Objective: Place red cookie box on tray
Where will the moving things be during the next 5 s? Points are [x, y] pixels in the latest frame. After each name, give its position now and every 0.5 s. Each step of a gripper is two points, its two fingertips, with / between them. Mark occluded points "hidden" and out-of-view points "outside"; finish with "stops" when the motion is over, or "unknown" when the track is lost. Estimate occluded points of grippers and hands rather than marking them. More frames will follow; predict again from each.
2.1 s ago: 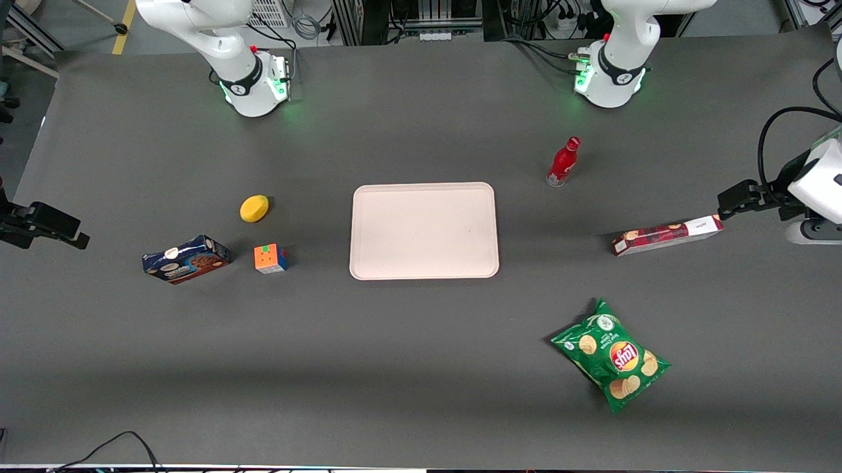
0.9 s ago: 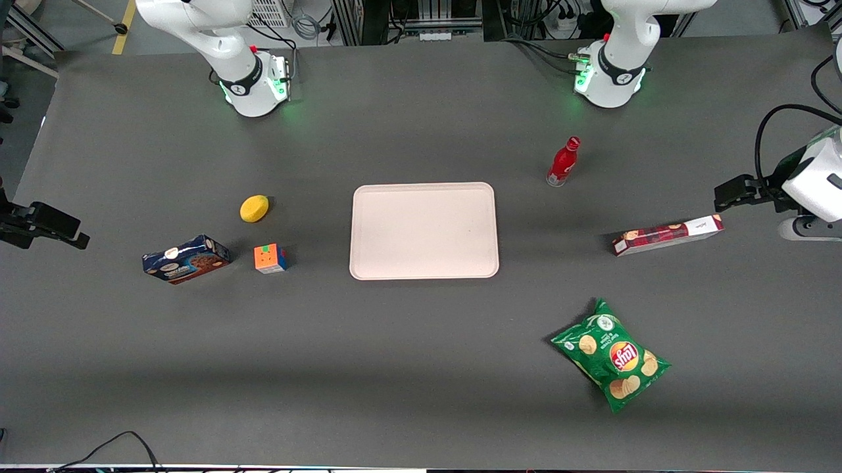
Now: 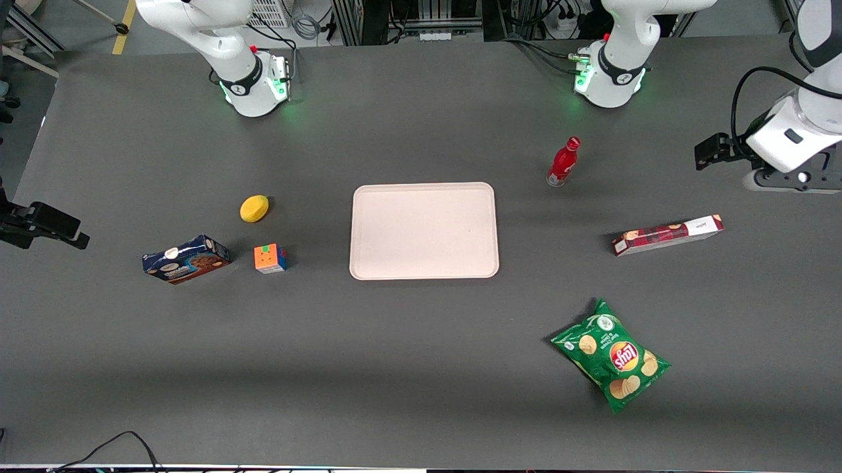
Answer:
red cookie box: [668, 235] [668, 235] [668, 235] [668, 235] [668, 235] [668, 235] [668, 235] [668, 236] [670, 238] [691, 239] [710, 238]
gripper: [700, 165]/[752, 167] [703, 156]/[748, 181] [712, 185]/[737, 221] [695, 186]/[714, 222] [676, 207]/[691, 240] [676, 215]/[691, 246] [669, 212]/[683, 244] [662, 215]/[673, 240] [668, 235]/[671, 243] [685, 249]/[688, 255] [722, 227]/[727, 234]

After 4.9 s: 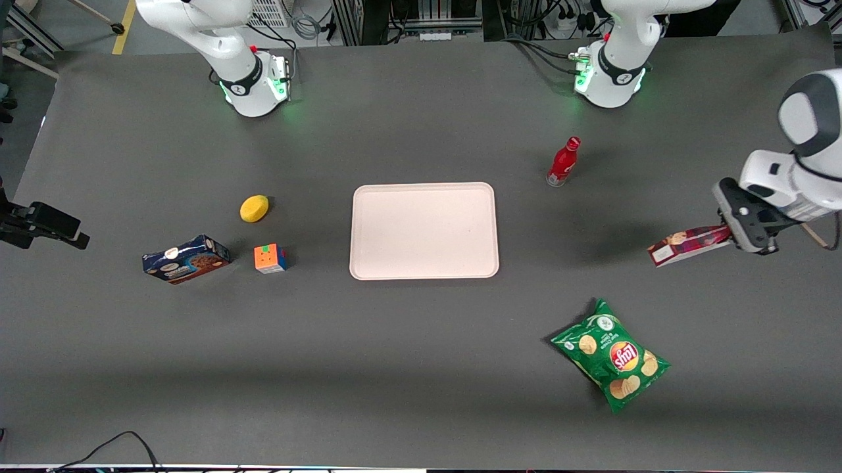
red cookie box: [708, 240] [677, 229] [596, 214] [538, 204] [508, 206] [478, 209] [473, 214] [471, 219] stops
gripper: [716, 232]/[720, 240] [690, 215]/[697, 221] [597, 195]/[605, 198] [516, 175]/[524, 176] [475, 179]/[482, 179] [469, 201]/[476, 200] [466, 206]/[472, 206] [465, 209]/[471, 209] [465, 221]/[473, 221] [456, 221]/[485, 220] [454, 226]/[488, 224]

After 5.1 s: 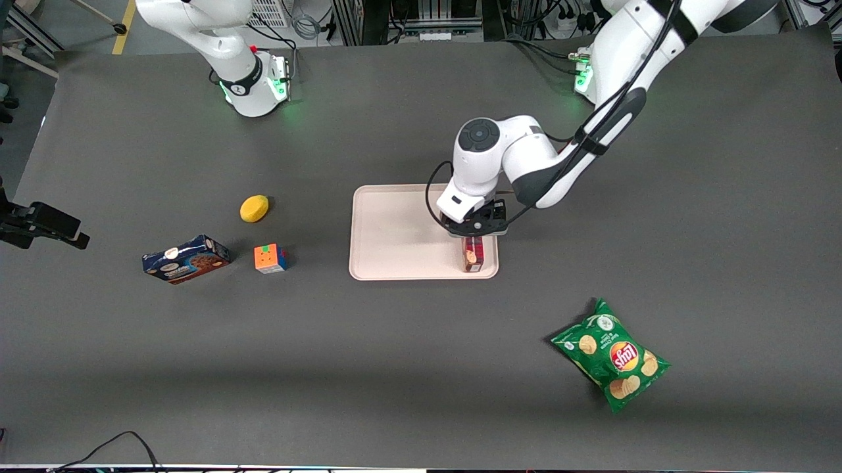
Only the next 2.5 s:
gripper: [454, 229]/[489, 226] [463, 217]/[505, 216] [510, 197]/[560, 202] [619, 186]/[677, 189] [654, 178]/[708, 181] [654, 173]/[708, 176]

